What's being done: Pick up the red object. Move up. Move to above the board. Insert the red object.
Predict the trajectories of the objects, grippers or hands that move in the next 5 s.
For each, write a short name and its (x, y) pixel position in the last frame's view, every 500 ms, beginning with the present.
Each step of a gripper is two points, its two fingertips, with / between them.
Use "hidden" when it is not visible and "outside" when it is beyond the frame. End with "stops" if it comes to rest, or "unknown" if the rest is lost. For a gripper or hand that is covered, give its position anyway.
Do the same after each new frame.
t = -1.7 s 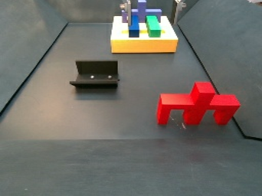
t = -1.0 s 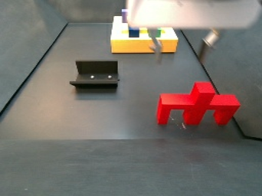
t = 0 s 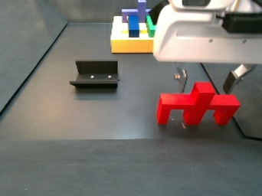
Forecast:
red three-legged block: (198, 105) (198, 105) (198, 105) (201, 104) (201, 102) (198, 100) (200, 92) (203, 86) (216, 48) (210, 9) hidden
gripper: (180, 88)/(223, 90) (180, 90)/(223, 90) (182, 94)/(224, 93) (193, 94)/(212, 94) (190, 92)/(209, 93) (188, 89)/(206, 89) (188, 89)/(207, 90) (191, 76)/(212, 77) (206, 38)/(231, 39) outside outside

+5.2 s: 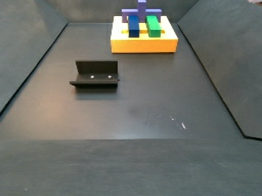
red three-legged block: hidden hidden hidden hidden (147, 0) (146, 3) (145, 6) (142, 8) (143, 10) stops
gripper: outside outside outside outside outside outside outside outside outside (137, 0)/(148, 0) (139, 1)/(150, 1)

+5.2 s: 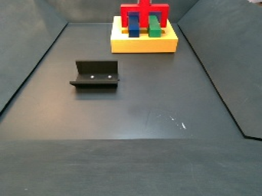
red three-legged block: (144, 11) (144, 17) stops
gripper: (138, 2)/(149, 2) (137, 7)/(148, 7) (138, 9)/(149, 9) stops

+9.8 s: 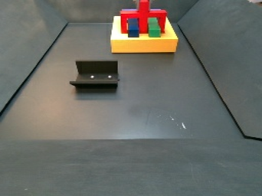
gripper: (137, 9)/(148, 9) (138, 10)/(149, 10) (138, 10)/(148, 10) (137, 10)/(148, 9) (136, 3)/(147, 3) (137, 9)/(148, 8) (137, 9)/(148, 9) (137, 6)/(147, 6) (138, 7)/(148, 7) (139, 9)/(149, 9) (138, 10)/(148, 10)

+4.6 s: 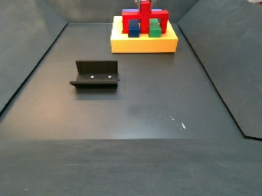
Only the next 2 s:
red three-legged block: (145, 19) (144, 19) (143, 19) (143, 21) (143, 25)
gripper: (139, 10)/(149, 10) (137, 10)/(148, 10) (137, 10)/(147, 10) (137, 12)/(147, 12) (137, 17)/(147, 16)

